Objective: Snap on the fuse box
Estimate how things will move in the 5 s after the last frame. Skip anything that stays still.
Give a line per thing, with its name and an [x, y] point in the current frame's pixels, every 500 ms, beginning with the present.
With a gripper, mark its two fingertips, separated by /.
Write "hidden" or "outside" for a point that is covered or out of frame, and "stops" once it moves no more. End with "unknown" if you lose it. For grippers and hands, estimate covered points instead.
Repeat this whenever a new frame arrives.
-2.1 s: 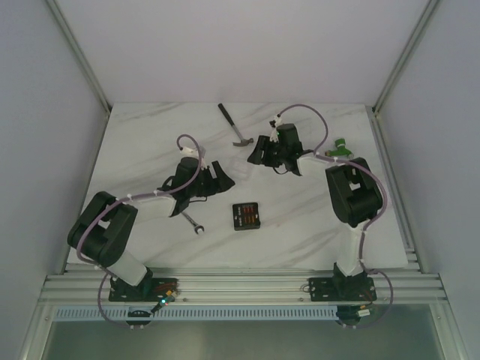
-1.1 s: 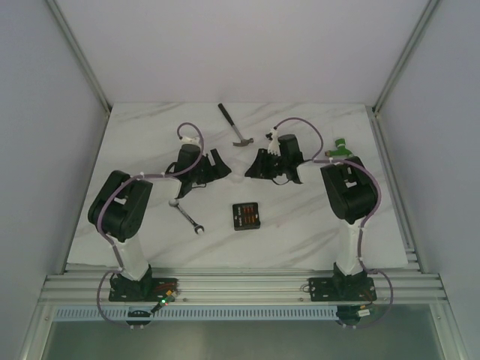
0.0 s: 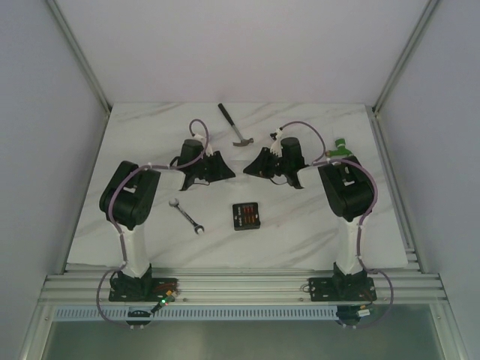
clear plastic fuse box cover: [238, 171] [241, 173] [262, 179] [274, 183] [270, 185] [266, 187] [251, 192] [243, 190] [243, 191] [244, 194] [244, 196]
black fuse box base: [246, 216] [246, 216] [246, 216] [246, 214] [245, 208] [244, 203] stops
robot's left gripper: [229, 177]/[235, 175] [220, 180]/[230, 178] [231, 191]/[245, 198] [238, 196]/[252, 205] [242, 194]/[255, 203] [224, 185]/[238, 188] [209, 179]/[226, 178] [213, 185]/[229, 182] [221, 191]/[234, 189] [227, 195]/[237, 194] [228, 195]/[238, 195]
robot's right gripper: [244, 171]/[246, 172] [249, 173]/[250, 174] [272, 178]/[274, 178] [284, 185]/[286, 186] [284, 186]/[286, 186] [280, 186]/[282, 187] [257, 191]/[258, 191] [248, 190]/[250, 191] [249, 190]/[250, 191] [249, 194]/[252, 195] [252, 196]/[260, 198]

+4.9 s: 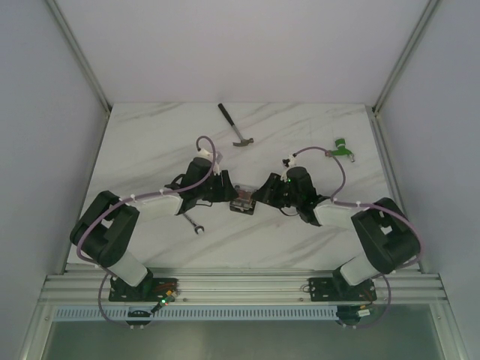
robot's left gripper: [228, 195]/[238, 195] [230, 197]/[240, 197] [231, 198]/[242, 199] [229, 197]/[244, 198] [230, 195]/[245, 196] [232, 196]/[246, 197] stops

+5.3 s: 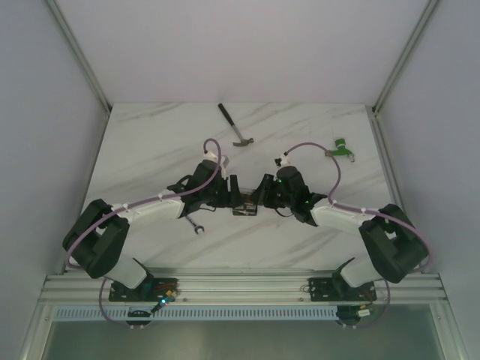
robot's left gripper: [228, 201]/[243, 202] [231, 205]/[244, 205] [231, 206]/[243, 206] [230, 206]/[242, 206] [229, 205]/[241, 205] [231, 207]/[243, 208] [233, 207]/[246, 209] [233, 208]/[247, 210] [231, 206]/[245, 208] [232, 206]/[238, 206] [234, 208]/[240, 208]

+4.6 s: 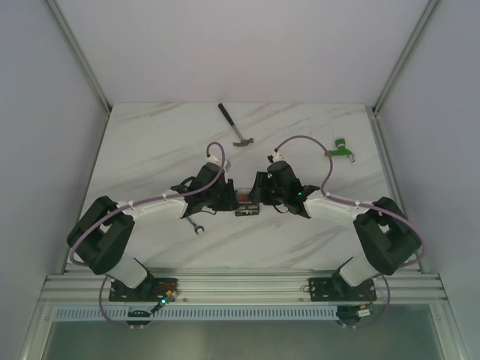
clear plastic fuse box cover: [247, 200] [247, 200] [247, 200] [247, 199] [247, 201] [246, 206] [245, 208] stops
black fuse box base: [247, 202] [247, 203] [247, 203] [247, 203] [247, 204] [245, 209] stops
robot's left gripper: [232, 206]/[238, 206] [234, 208]/[240, 208] [232, 206]/[241, 206] [234, 207]/[238, 207] [235, 206]/[237, 206] [231, 215]/[236, 214] [227, 201]/[236, 200] [234, 205]/[238, 205] [232, 207]/[235, 206] [230, 220]/[237, 218] [224, 199]/[234, 199]
robot's right gripper: [249, 196]/[261, 197] [248, 201]/[259, 201] [249, 198]/[260, 199] [250, 200]/[259, 201] [253, 204]/[259, 205] [255, 214]/[259, 214] [255, 200]/[263, 201] [252, 204]/[257, 205] [250, 201]/[254, 202] [239, 194]/[249, 194] [254, 204]/[267, 207]

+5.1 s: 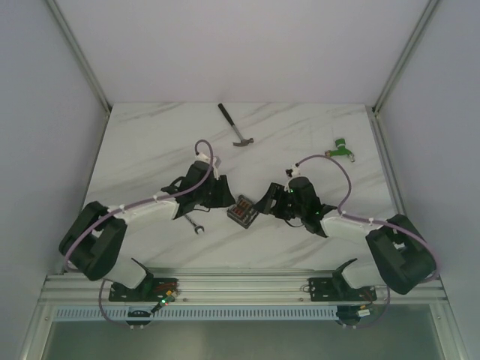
robot's left gripper: [224, 202]/[234, 201] [227, 211]/[238, 211] [226, 212]/[239, 212] [226, 214]/[240, 214] [227, 216]/[241, 217] [228, 218]/[244, 220] [227, 218]/[244, 221] [219, 203]/[230, 203] [215, 211]/[224, 211] [216, 213]/[225, 213] [220, 212]/[228, 212]
robot's right gripper: [254, 207]/[268, 210] [245, 202]/[258, 206] [245, 201]/[258, 205] [242, 210]/[255, 213] [243, 212]/[253, 215] [242, 211]/[254, 214] [242, 210]/[258, 213] [250, 213]/[267, 216] [257, 209]/[275, 211] [259, 212]/[277, 213] [255, 213]/[273, 213]

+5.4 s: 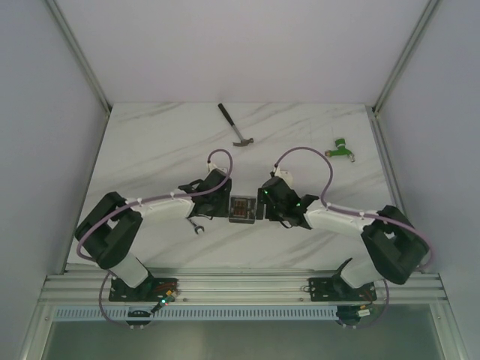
clear plastic fuse box cover: [242, 209] [242, 209] [241, 209] [240, 209] [236, 209] [235, 211] stops
black fuse box base: [242, 210] [242, 210] [241, 210] [240, 209] [236, 210] [235, 211] stops
robot's left gripper: [218, 212]/[227, 213] [217, 207]/[226, 207] [230, 213]/[236, 212] [232, 212]/[237, 212] [230, 212]/[236, 211] [215, 212]/[225, 210] [220, 220]/[229, 218] [221, 222]/[229, 220] [214, 218]/[225, 215] [211, 218]/[222, 216] [217, 219]/[227, 216]
robot's right gripper: [258, 213]/[276, 213] [250, 212]/[264, 213] [247, 213]/[255, 214] [247, 214]/[253, 215] [244, 214]/[249, 215] [246, 216]/[250, 216] [243, 217]/[249, 217] [238, 216]/[247, 216] [249, 206]/[264, 205] [251, 209]/[265, 207] [246, 207]/[260, 205]

